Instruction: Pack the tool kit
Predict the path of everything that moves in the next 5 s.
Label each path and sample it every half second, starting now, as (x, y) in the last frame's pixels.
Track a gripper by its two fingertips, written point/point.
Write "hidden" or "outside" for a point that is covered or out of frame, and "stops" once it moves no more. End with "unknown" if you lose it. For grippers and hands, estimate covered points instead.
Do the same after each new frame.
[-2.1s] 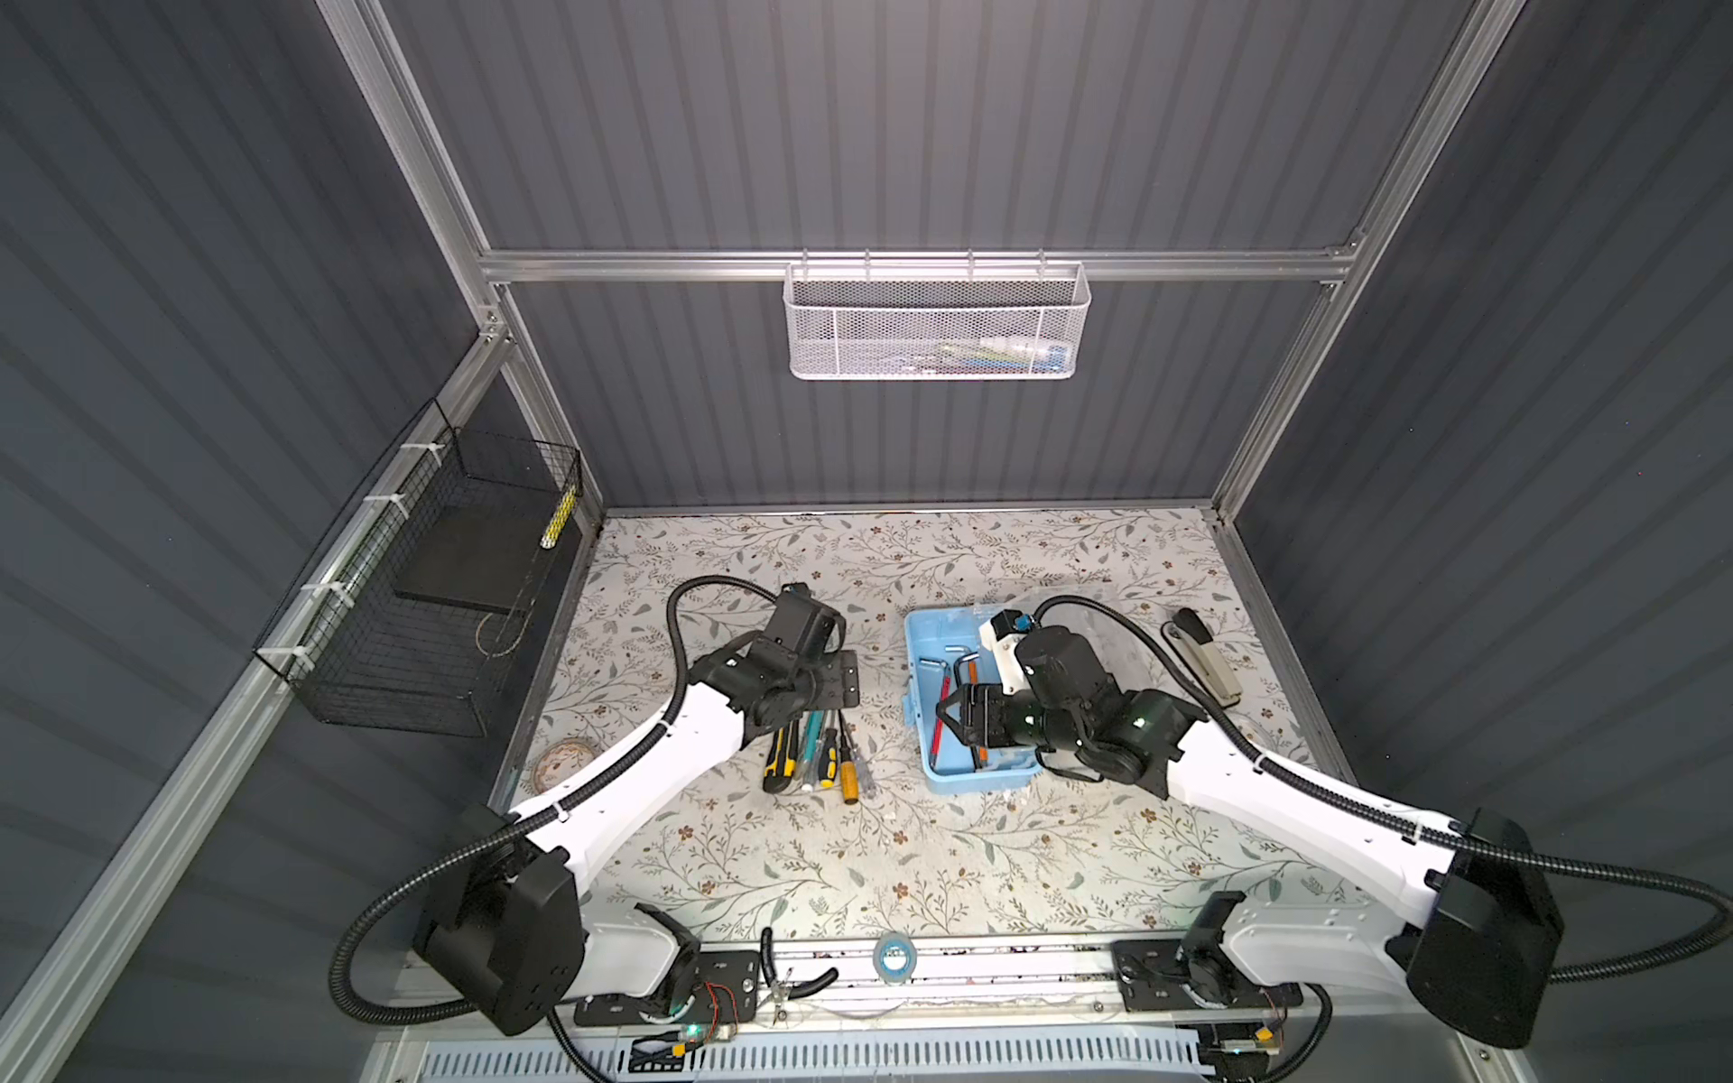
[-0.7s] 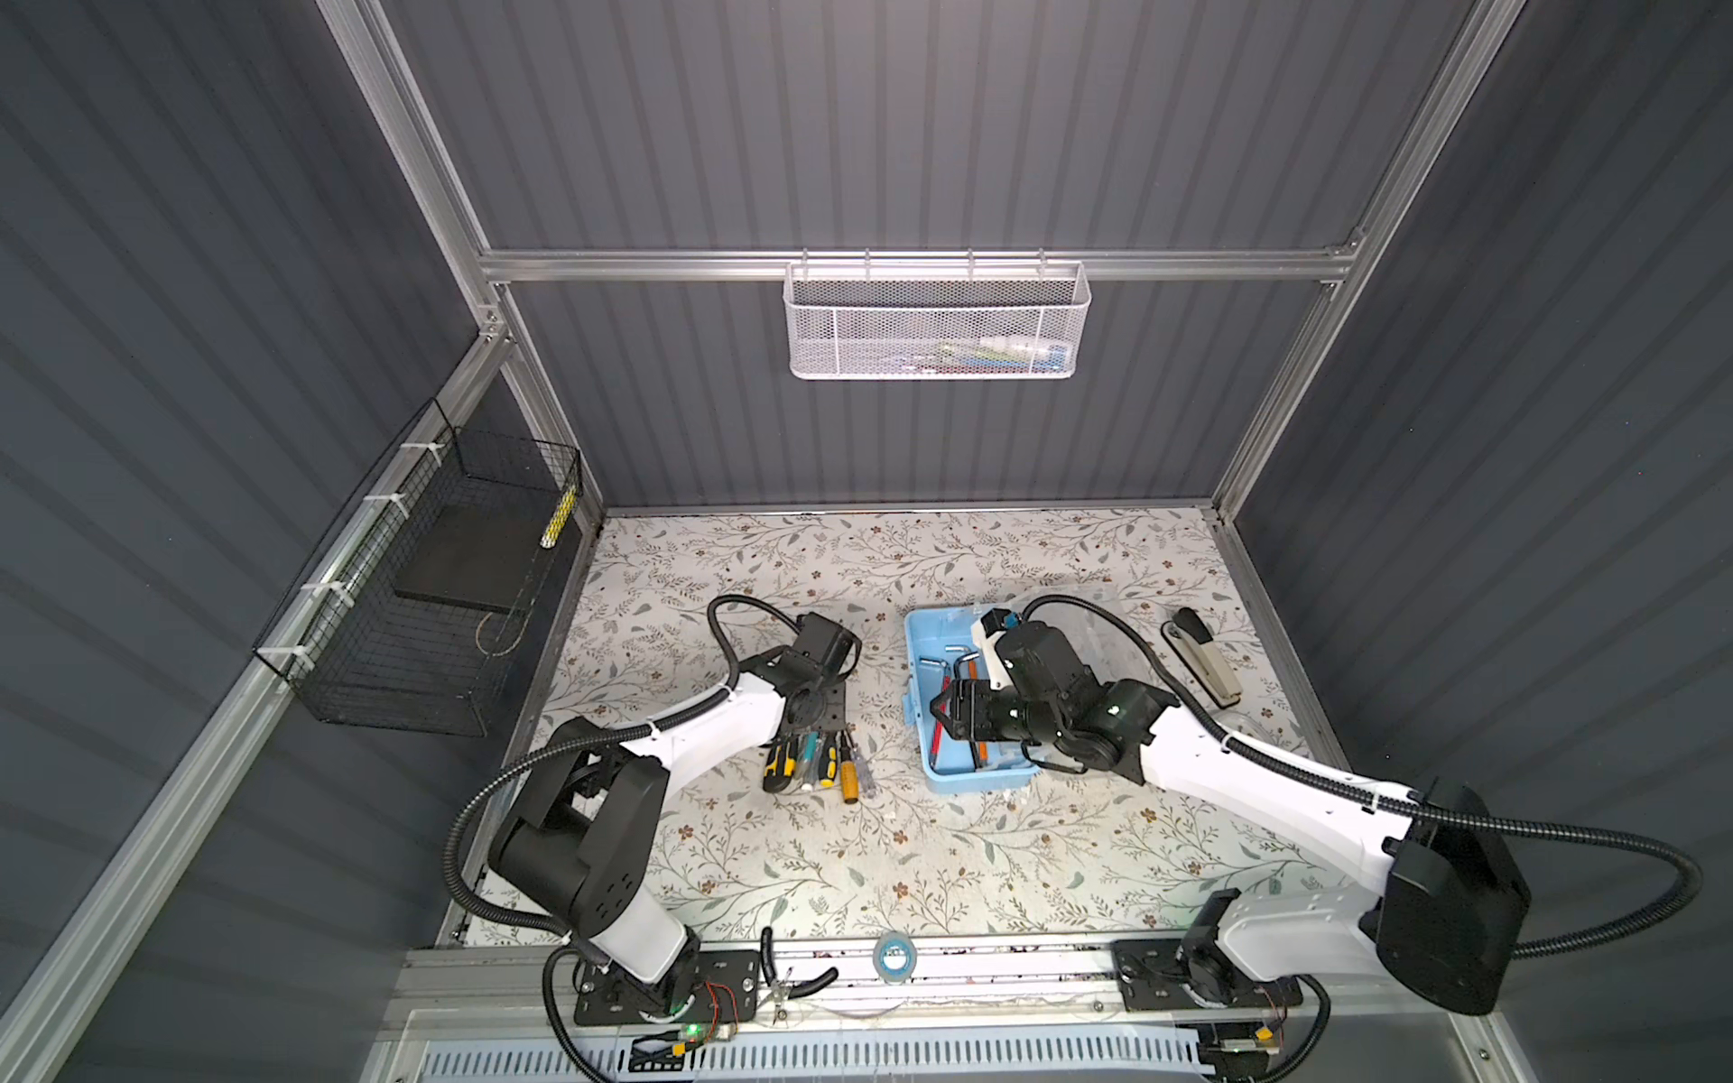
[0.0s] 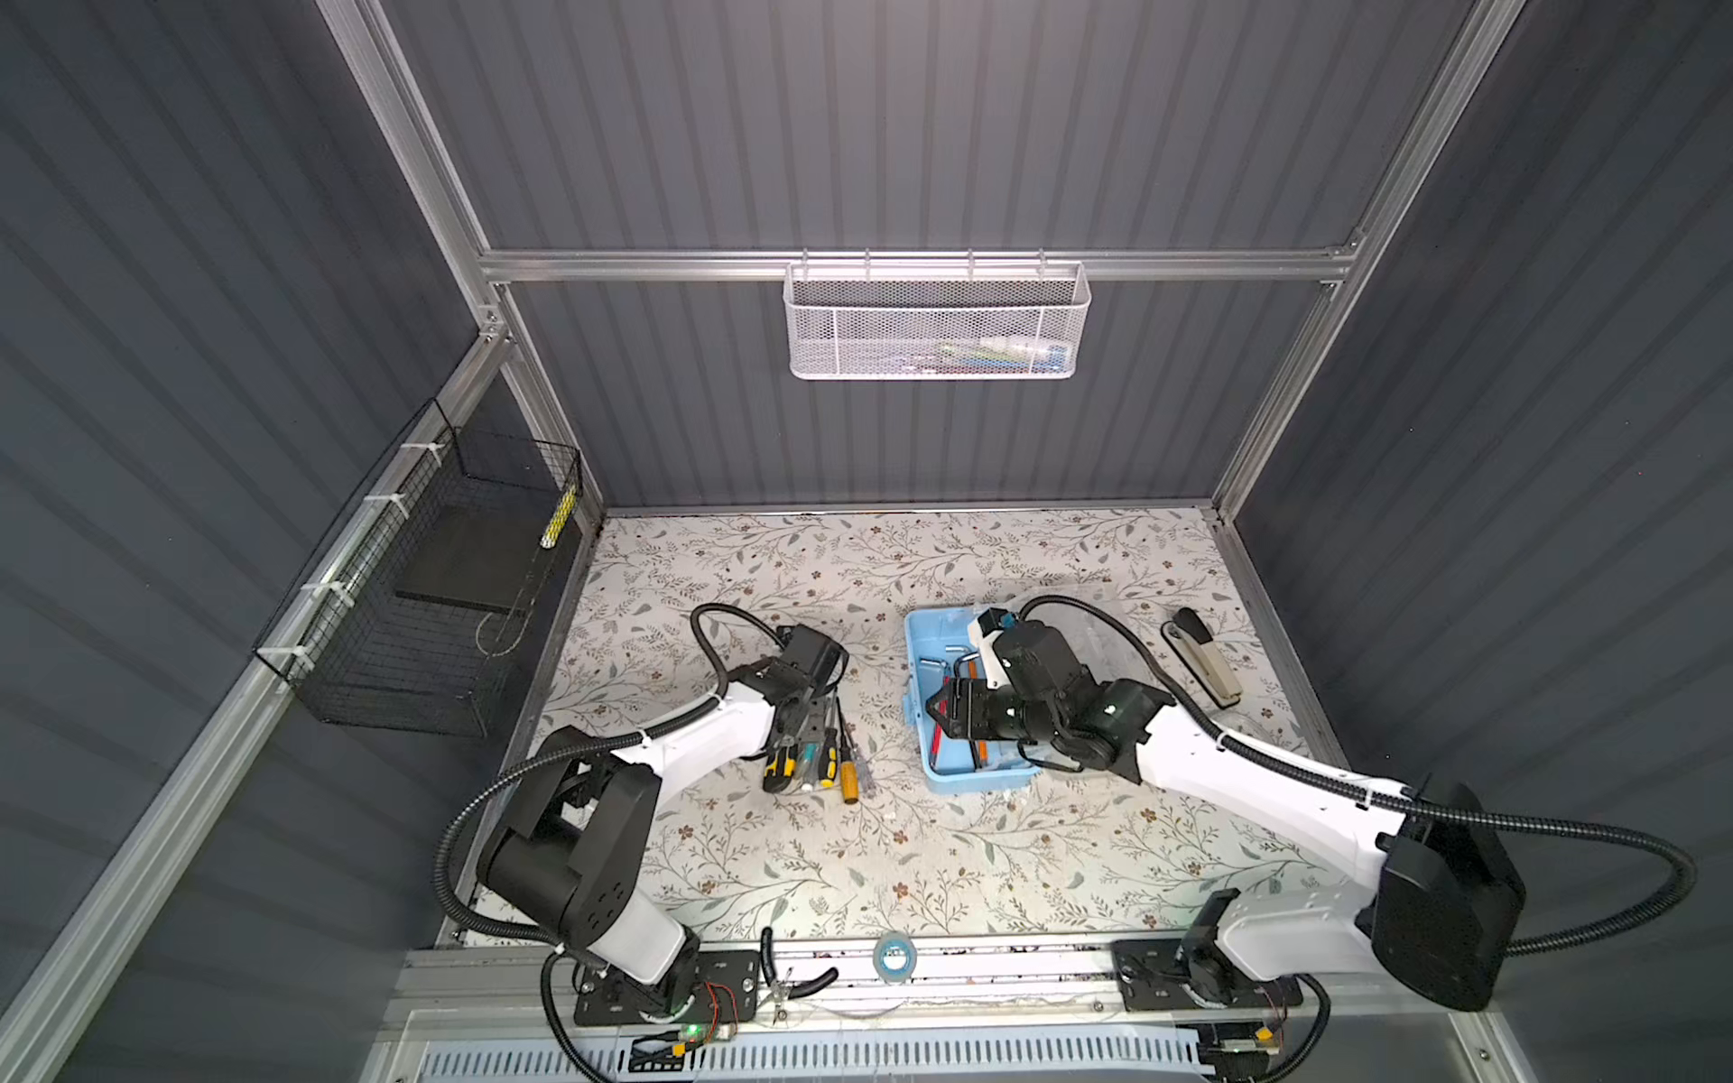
yellow and black utility knife: (783, 747) (783, 747) (783, 747) (783, 747) (783, 747) (800, 732) (877, 696) (1003, 642) (1034, 654) (1032, 668) (1032, 674)
robot's left gripper: (766, 717)/(802, 717) (767, 721)/(800, 720) (768, 728)/(800, 727) (777, 730)/(802, 730) (777, 730)/(799, 730) (779, 705)/(802, 705) (869, 680)/(892, 677) (998, 634)/(1018, 628) (1024, 644)/(1043, 636) (1016, 649)/(1044, 635) (975, 628)/(1024, 619)
robot's right gripper: (927, 706)/(964, 707) (927, 710)/(963, 711) (924, 712)/(961, 714) (920, 715)/(956, 717) (921, 717)/(957, 719) (926, 711)/(963, 713) (973, 690)/(1009, 695) (1054, 693)/(1090, 701) (1062, 703)/(1100, 710) (1059, 709)/(1097, 717) (1048, 691)/(1087, 698)

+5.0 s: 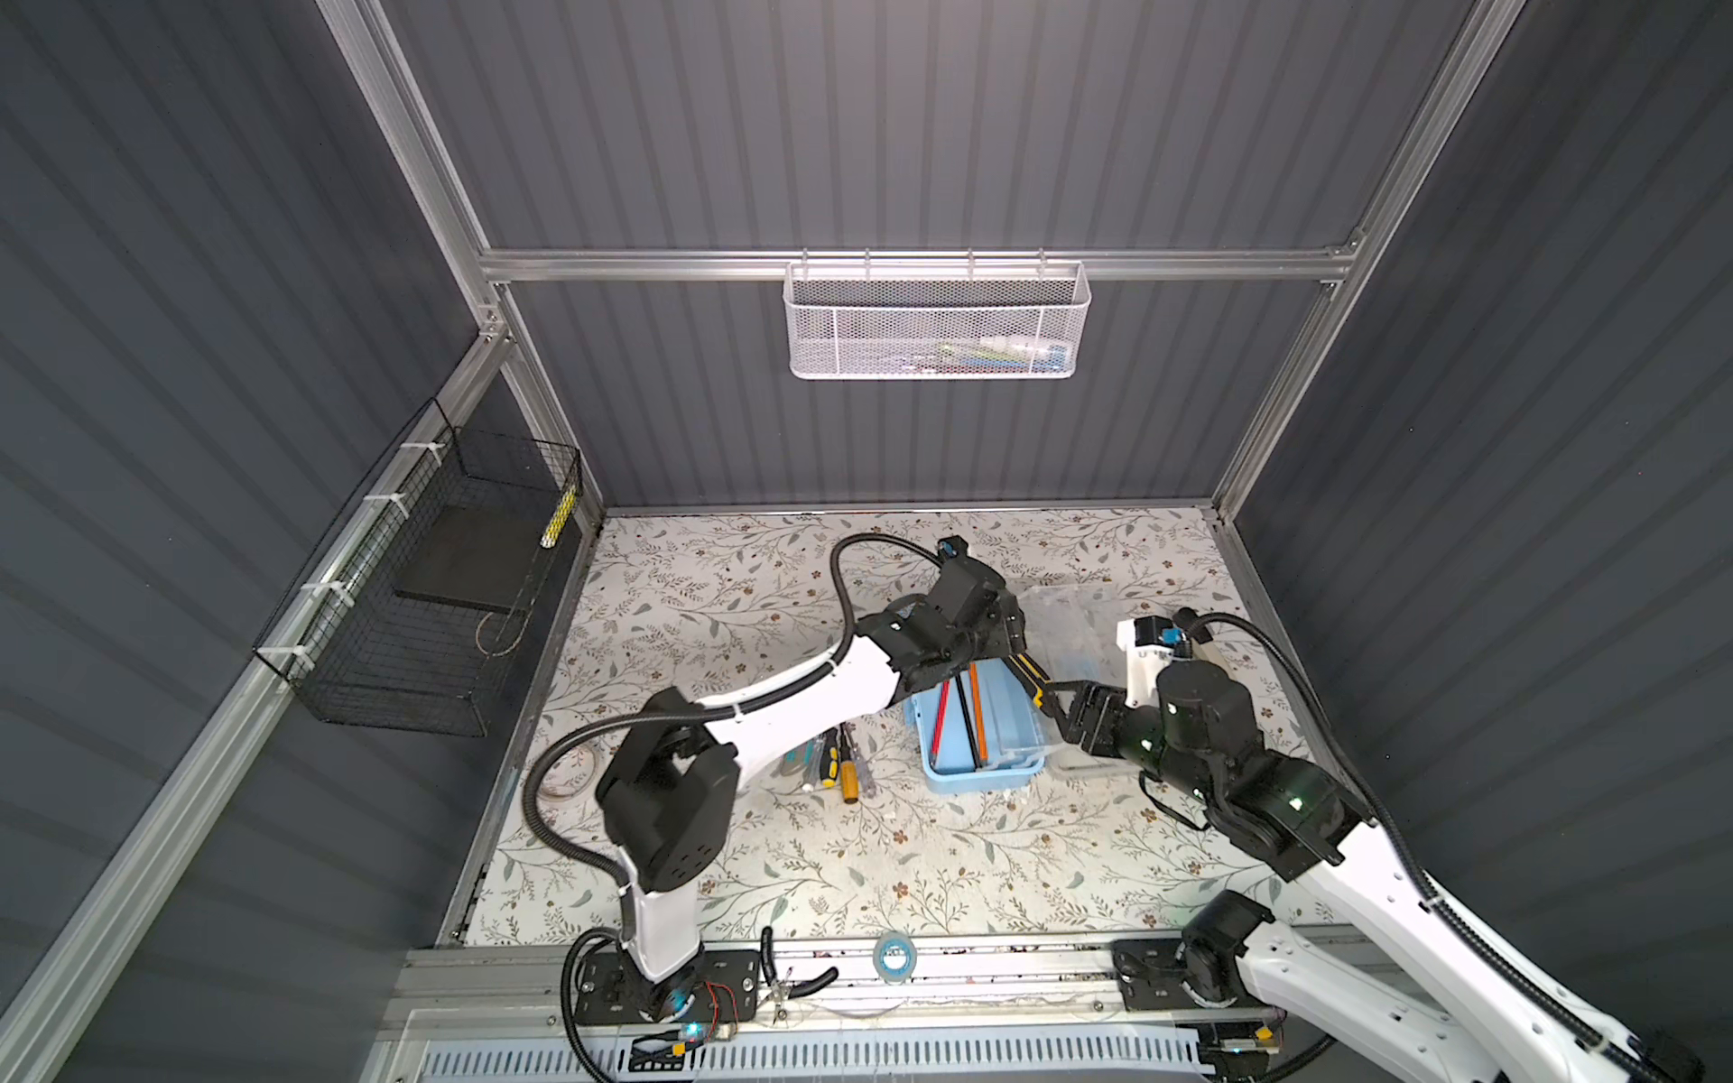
teal utility knife: (802, 731) (802, 731) (802, 731) (802, 731) (802, 731) (800, 728) (799, 717) (854, 676) (958, 647) (1015, 659) (1024, 676)
robot's left gripper: (968, 624)/(1018, 616) (794, 671)/(848, 662) (776, 712)/(817, 706) (787, 724)/(819, 721) (788, 717)/(813, 716) (791, 709)/(810, 707) (786, 712)/(804, 711) (812, 670)/(830, 665) (974, 622)/(994, 619) (999, 642)/(1016, 638) (1016, 651)/(1035, 647)
robot's right gripper: (1046, 689)/(1084, 695) (1012, 684)/(1053, 686) (989, 691)/(1030, 693) (981, 690)/(1020, 694) (982, 696)/(1021, 700) (975, 698)/(1014, 702) (970, 698)/(1008, 702) (989, 682)/(1025, 689) (1046, 670)/(1083, 679) (1059, 688)/(1096, 697) (1057, 697)/(1096, 706)

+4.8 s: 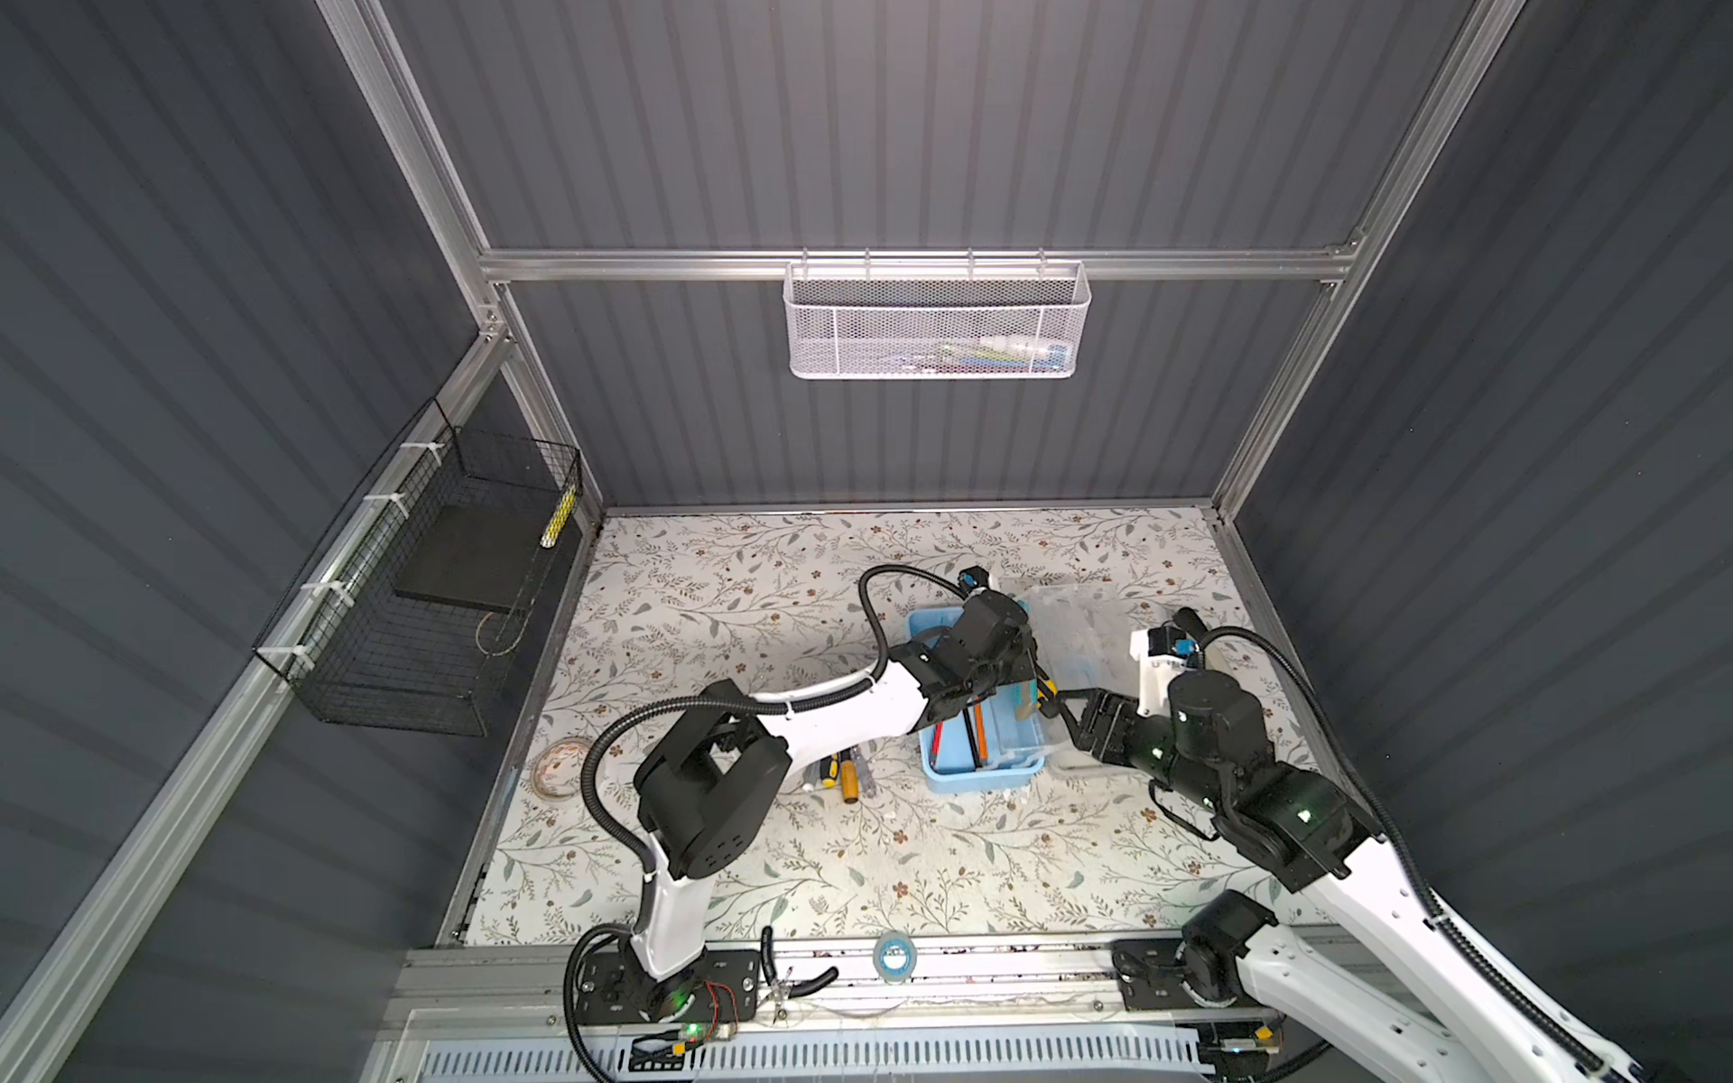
robot's left gripper: (1016, 648)/(1033, 644) (1009, 651)/(1036, 645) (1005, 653)/(1031, 648) (1016, 664)/(1041, 659) (1022, 671)/(1047, 668) (1003, 655)/(1028, 653) (933, 652)/(975, 656) (770, 710)/(816, 707) (779, 761)/(810, 759) (793, 761)/(817, 759) (798, 761)/(815, 760)
robot's right gripper: (1058, 696)/(1095, 705) (1056, 697)/(1096, 706) (1054, 697)/(1095, 707) (1056, 703)/(1096, 713) (1050, 701)/(1090, 712) (1049, 701)/(1089, 711) (1047, 680)/(1084, 689) (980, 711)/(1020, 711) (954, 705)/(993, 705) stops

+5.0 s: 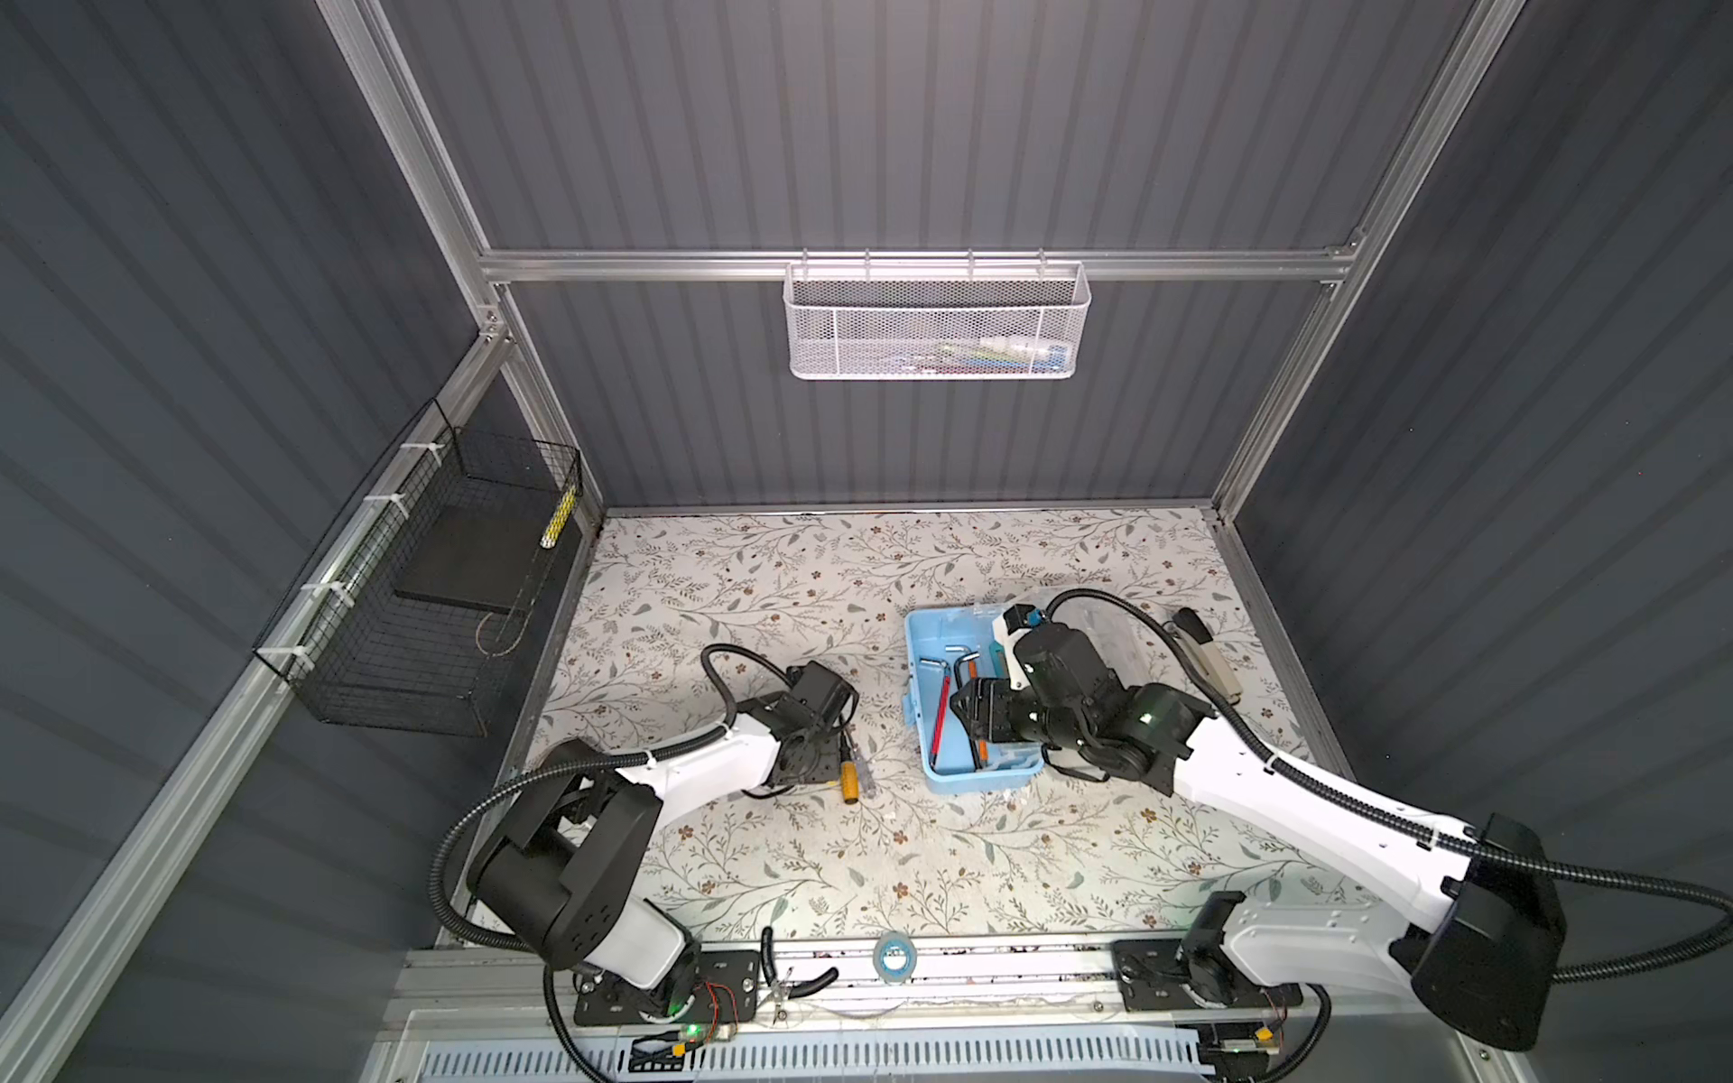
clear-handled screwdriver: hidden hidden (891, 612) (967, 613) (1061, 615) (1066, 636) (1076, 656) stops
robot's left gripper: (796, 762)/(816, 761) (804, 755)/(814, 755) (841, 660)/(851, 658) (1014, 623)/(1023, 622) (1065, 639)/(1074, 636) (1072, 663)/(1080, 659) (1070, 666)/(1087, 658) (1006, 649)/(1050, 645) (804, 717)/(856, 707) (766, 766)/(806, 749) (781, 763)/(820, 747)
robot's right gripper: (951, 701)/(991, 701) (952, 702)/(992, 703) (999, 676)/(1037, 681) (1117, 650)/(1159, 664) (1131, 663)/(1175, 677) (1129, 677)/(1174, 690) (1129, 677)/(1174, 690) (1099, 679)/(1141, 691) (955, 685)/(993, 681) (846, 748)/(874, 738) (848, 771)/(868, 764)

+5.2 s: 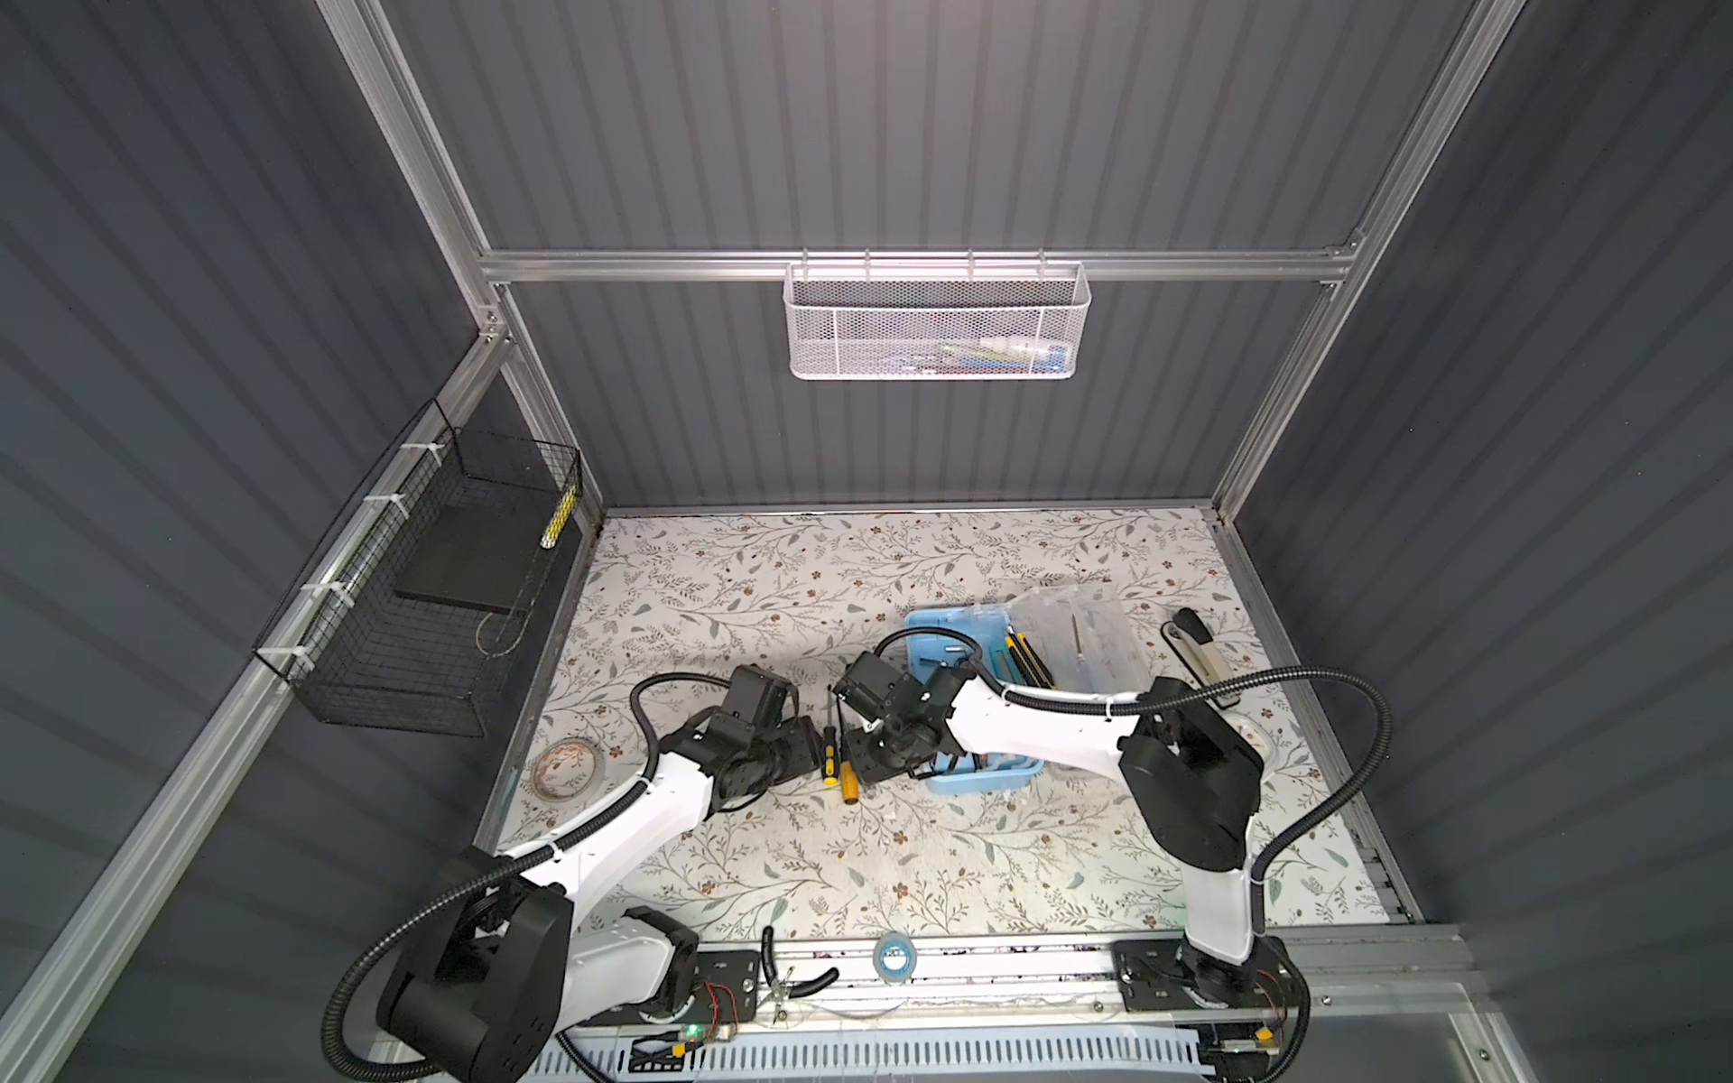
orange-handled screwdriver: (845, 755) (845, 755) (845, 755) (845, 755) (845, 755) (846, 755) (848, 755) hidden (1080, 663) stops
robot's right gripper: (854, 768)/(874, 761) (860, 769)/(877, 763) (839, 762)/(856, 756) (839, 783)/(855, 777) (836, 787)/(855, 780) (836, 786)/(852, 780) (845, 787)/(859, 781) (930, 693)/(945, 690) (1088, 671)/(1104, 671) (1074, 683)/(1090, 682) (1064, 686)/(1092, 685)

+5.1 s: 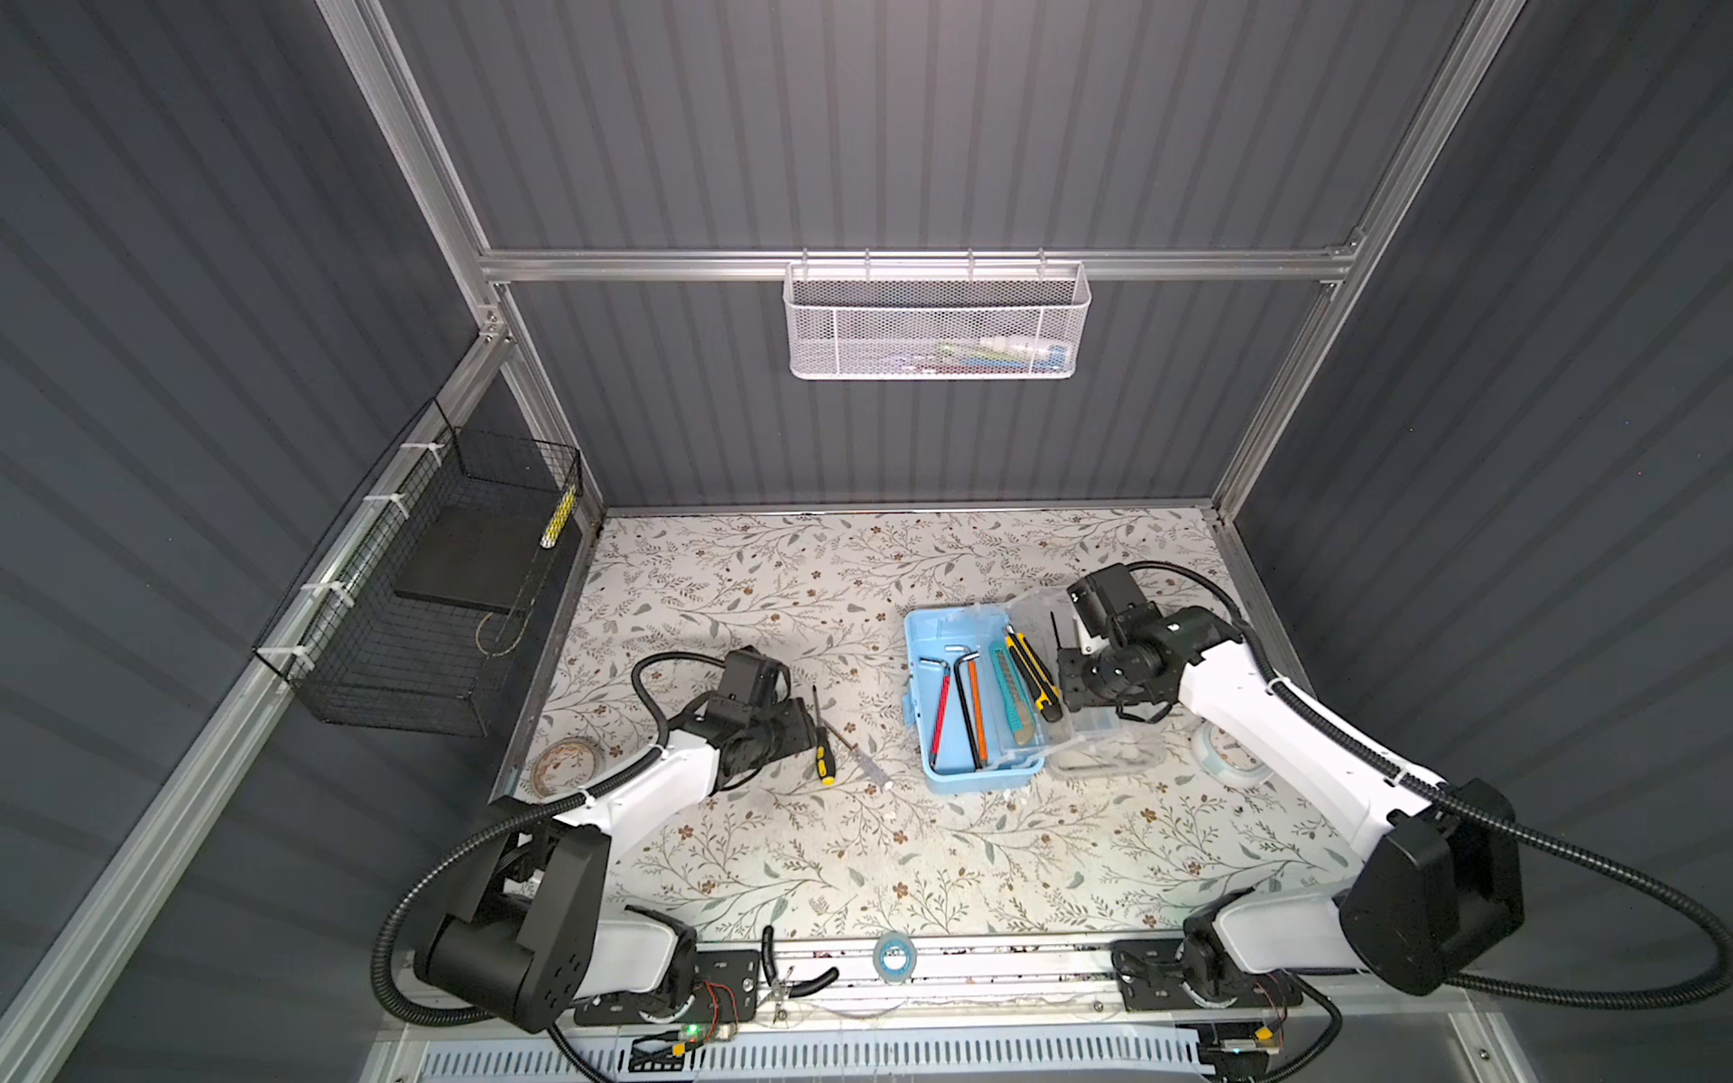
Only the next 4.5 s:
robot's left gripper: (774, 737)/(811, 724) (773, 734)/(811, 721) (776, 742)/(814, 729) (757, 779)/(793, 761) (757, 783)/(793, 765) (759, 786)/(794, 768) (761, 777)/(796, 760) (757, 760)/(793, 744) (762, 743)/(799, 729) (764, 738)/(802, 725)
robot's right gripper: (1064, 686)/(1093, 685) (979, 658)/(1008, 650) (847, 749)/(874, 733) (806, 767)/(835, 752) (807, 767)/(833, 755) (812, 768)/(834, 757) (814, 767)/(829, 760) (832, 737)/(847, 729) (1055, 656)/(1073, 654) (1121, 690)/(1139, 688)

